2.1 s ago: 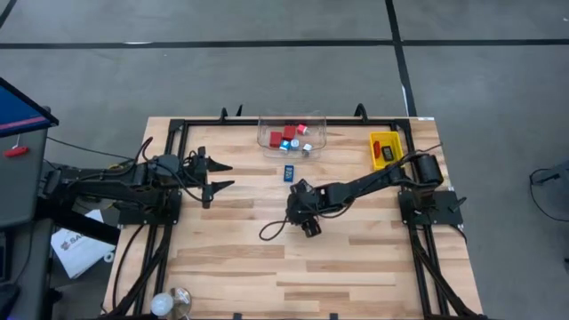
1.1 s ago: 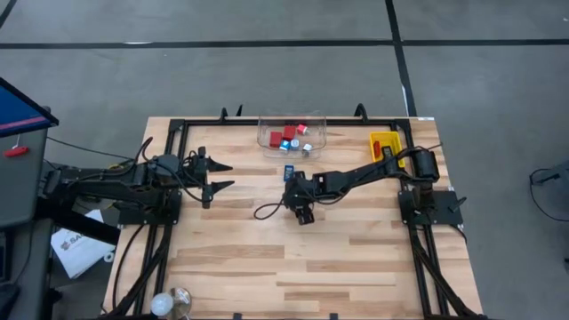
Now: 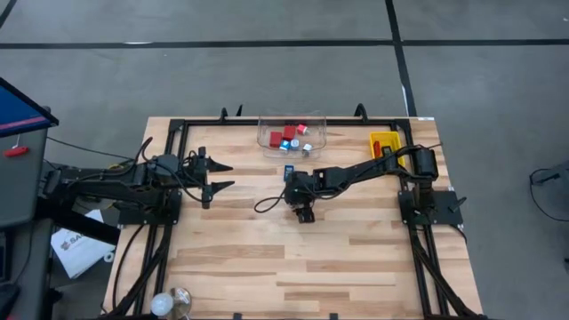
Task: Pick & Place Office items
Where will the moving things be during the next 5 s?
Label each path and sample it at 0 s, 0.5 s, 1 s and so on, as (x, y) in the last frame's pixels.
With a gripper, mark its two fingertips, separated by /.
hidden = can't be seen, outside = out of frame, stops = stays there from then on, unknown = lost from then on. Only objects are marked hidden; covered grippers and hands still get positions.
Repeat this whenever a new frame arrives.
red stamp: (297, 206) (297, 206) (293, 212) hidden hidden (386, 150) stops
robot's right gripper: (293, 211)/(291, 196) (295, 210)/(294, 198) (289, 214)/(288, 206) (321, 189)/(322, 180) (357, 157)/(363, 152) (379, 144)/(388, 142) (382, 145)/(390, 142) (381, 147)/(390, 143) (371, 147)/(384, 141) (317, 184)/(326, 176) (298, 193)/(308, 185)

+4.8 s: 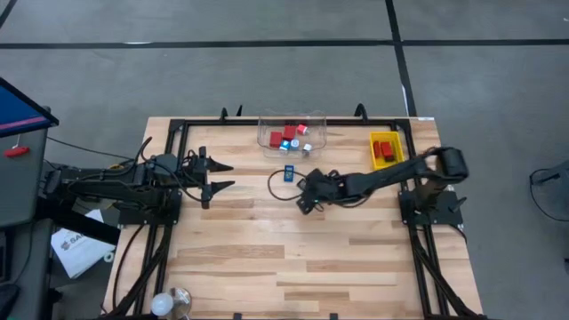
robot's right gripper: (304, 192)/(314, 184) (301, 193)/(310, 184) (300, 192)/(309, 183) (297, 189)/(303, 177) (303, 190)/(302, 177) (298, 193)/(295, 180) (301, 192)/(301, 179) (296, 218)/(295, 205) (302, 209)/(312, 199) (312, 209)/(326, 205) (314, 205)/(328, 204)

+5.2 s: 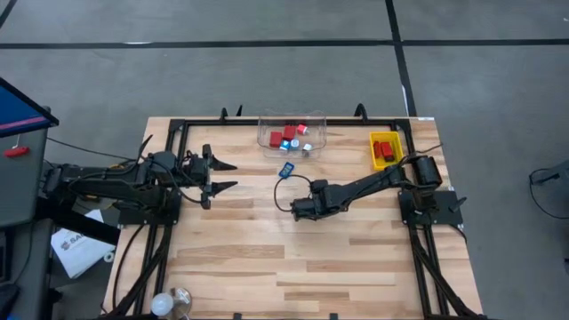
robot's right gripper: (311, 205)/(324, 204) (314, 209)/(325, 207) (313, 204)/(320, 203) (335, 168)/(342, 165) (378, 145)/(386, 144) (385, 146)/(393, 148) (382, 144)/(390, 145) (385, 143)/(398, 144) (348, 147)/(362, 150) (300, 178)/(311, 178) (277, 174)/(291, 173)

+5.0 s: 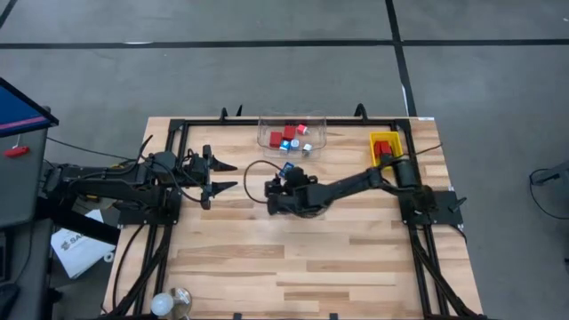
blue stamp: (286, 171) (286, 171) (286, 171) hidden (295, 180) hidden hidden hidden hidden hidden hidden
robot's right gripper: (277, 174)/(291, 173) (278, 176)/(292, 173) (280, 173)/(294, 170) (286, 172)/(300, 169) (297, 183)/(311, 181) (296, 183)/(311, 182) (291, 179)/(305, 178) (294, 182)/(308, 182) (291, 183)/(306, 182) (293, 188)/(306, 186) (293, 188)/(306, 187)

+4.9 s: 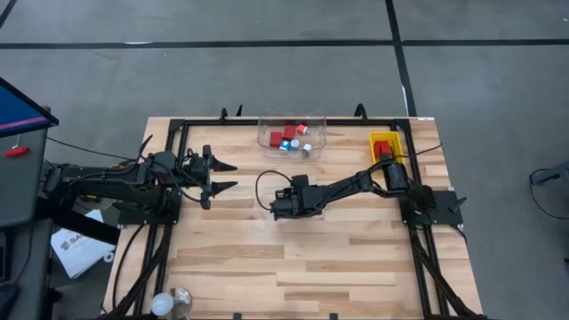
blue stamp: hidden hidden (338, 167) hidden hidden hidden hidden hidden (383, 147) stops
robot's left gripper: (238, 169)/(238, 182) (238, 169)/(238, 182) (238, 169)/(238, 182) (238, 169)/(238, 182) (238, 169)/(238, 182) (238, 169)/(238, 182) (238, 169)/(238, 182) (238, 169)/(238, 182) (237, 168)/(238, 182) (221, 171)/(221, 184) (222, 181)/(221, 193)
robot's right gripper: (292, 188)/(306, 187) (295, 187)/(303, 186) (332, 171)/(340, 171) (365, 164)/(373, 166) (380, 147)/(387, 151) (379, 148)/(386, 151) (377, 147)/(386, 151) (378, 146)/(389, 151) (350, 157)/(361, 156) (345, 174)/(353, 170) (343, 187)/(349, 182)

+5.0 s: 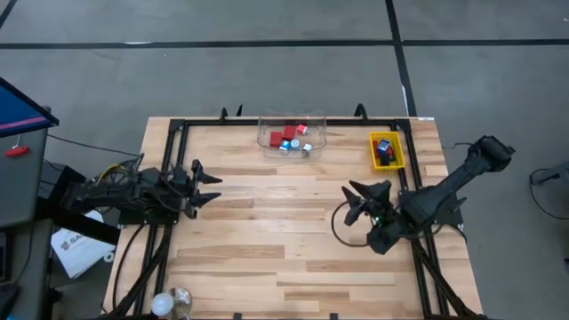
robot's right gripper: (343, 187)/(349, 182) (337, 190)/(345, 185) (324, 188)/(328, 183) (303, 204)/(302, 198) (318, 199)/(317, 194) (335, 200)/(335, 195) (342, 183)/(343, 178) (350, 196)/(349, 191) (357, 194)/(356, 189) stops

